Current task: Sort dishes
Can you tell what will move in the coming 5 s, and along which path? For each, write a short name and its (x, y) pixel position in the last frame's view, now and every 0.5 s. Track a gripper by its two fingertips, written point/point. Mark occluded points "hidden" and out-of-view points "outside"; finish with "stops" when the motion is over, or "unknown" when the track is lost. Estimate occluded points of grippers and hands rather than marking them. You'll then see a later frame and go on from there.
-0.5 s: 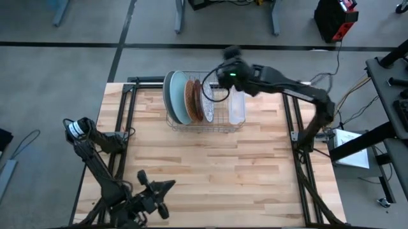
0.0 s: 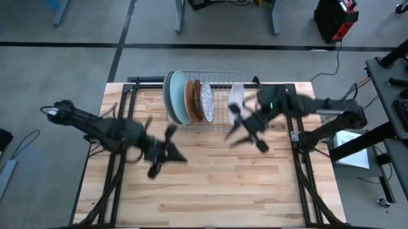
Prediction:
robot's left gripper: (189, 169)/(189, 169) (160, 137)/(160, 137) (154, 113)/(154, 113) (139, 93)/(139, 93) (127, 85)/(127, 85) (133, 88)/(133, 88) stops
robot's right gripper: (229, 142)/(225, 135) (247, 165)/(246, 163) (250, 141)/(250, 141) (260, 148)/(260, 148) stops

